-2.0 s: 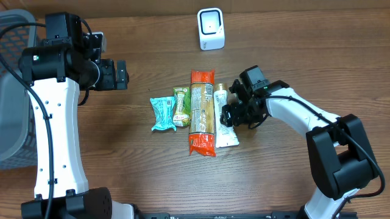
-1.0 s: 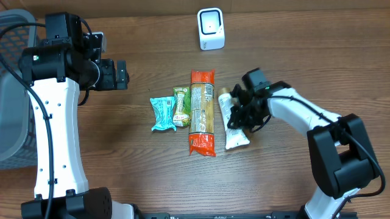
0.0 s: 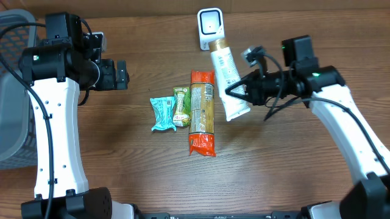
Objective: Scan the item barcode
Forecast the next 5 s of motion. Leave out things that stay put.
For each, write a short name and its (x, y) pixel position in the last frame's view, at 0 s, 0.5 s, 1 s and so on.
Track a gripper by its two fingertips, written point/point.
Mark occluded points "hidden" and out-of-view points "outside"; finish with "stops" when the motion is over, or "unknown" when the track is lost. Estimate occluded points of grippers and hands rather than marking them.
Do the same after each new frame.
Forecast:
white tube with gold cap: (229, 81) (232, 72) (235, 66) (246, 47) (243, 21) (229, 21) (224, 22) (225, 18) (227, 26) (292, 36) (317, 90)
right gripper: (226, 91)/(233, 94) (228, 84)/(234, 87) (231, 78)/(237, 81) (241, 62)/(248, 64) (237, 33)/(247, 32) (234, 23)/(237, 28) (233, 20)/(234, 28) (234, 17)/(234, 25) (236, 27)/(236, 34) (282, 49)/(289, 56) (305, 94)/(308, 90)

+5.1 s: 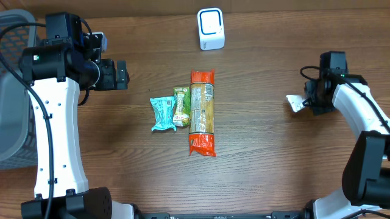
white tube with gold cap: (320, 103) (319, 107) (319, 111) (319, 114) stops
spaghetti pack with red ends: (202, 113) (202, 113) (202, 113) (202, 113) (202, 113) (210, 111) (233, 108) (230, 114) (230, 114) (230, 113) (228, 111)
teal packet: (163, 114) (163, 114) (163, 114) (163, 114) (163, 114) (154, 113) stops
right gripper: (308, 105)/(310, 97) (271, 105)/(280, 103) (235, 105)/(250, 108) (204, 105)/(225, 112) (200, 109)/(217, 113) (212, 109)/(221, 112) (224, 110)/(239, 108) (218, 120)/(235, 114) (217, 118)/(238, 112) (221, 124)/(240, 116) (224, 121)/(239, 116)

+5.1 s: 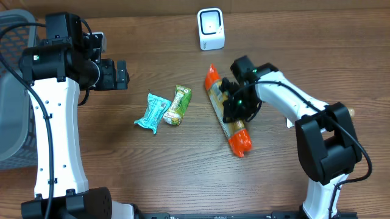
spaghetti pack with red ends: (227, 111) (219, 68) (230, 62) (241, 57) (246, 41) (242, 10) (232, 14) (227, 24) (225, 34) (247, 51) (284, 73)
right gripper: (224, 120)/(239, 116) (214, 83)/(222, 85) (224, 78)/(233, 79) (235, 72)/(244, 73) (241, 53)/(250, 55) (240, 16)/(249, 19) (240, 12)/(238, 23) (238, 22)/(233, 34) (237, 33)/(231, 43) (255, 52)/(250, 57) (285, 77)/(282, 73)

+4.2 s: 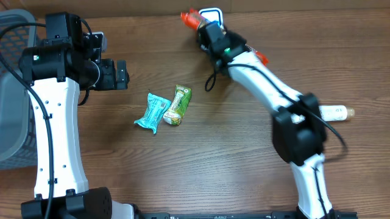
spaghetti pack with red ends: (224, 38) (262, 60) (299, 82) (322, 95) stops
green snack packet: (178, 106) (178, 106) (178, 106) (178, 106) (178, 106) (178, 106) (178, 106) (178, 106) (184, 107) (200, 108) (208, 108)
right gripper: (236, 38)/(230, 47) (267, 62)/(263, 63) (297, 87)/(295, 79) (308, 87)/(304, 75) (247, 77)/(248, 68) (174, 102)/(188, 106) (171, 103)/(187, 107) (169, 105)/(185, 109) (177, 108)/(192, 111) (200, 110)/(211, 110) (212, 109)/(223, 103)

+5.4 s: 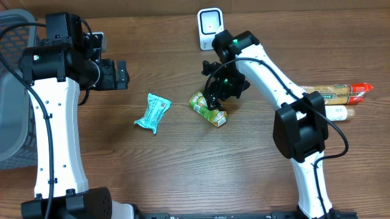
green snack packet: (208, 109) (208, 109) (206, 108) (204, 81) (217, 49) hidden hidden hidden hidden (222, 7) (221, 7)
right gripper: (211, 108)/(227, 97) (213, 124)/(223, 111) (214, 120)/(222, 111) (210, 96)/(217, 90) (217, 68)/(224, 65) (223, 47)/(230, 45) (222, 27)/(229, 26) (221, 6)/(228, 6) (223, 4)/(229, 6) (226, 6)/(231, 10) (226, 6)/(231, 10)

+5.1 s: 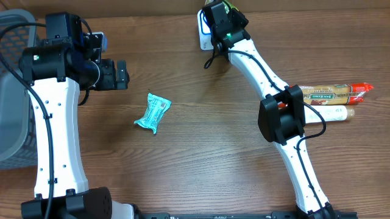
green snack packet: (221, 7) (219, 5) hidden hidden (311, 57) (306, 68) stops
right gripper: (226, 5)/(231, 10) (225, 4)/(230, 9) outside outside (303, 67)/(302, 55) (305, 79)/(303, 65) (285, 65)/(283, 51) (190, 84)/(206, 86) (153, 114)/(171, 116) (153, 116)/(169, 118) (159, 114)/(171, 116)

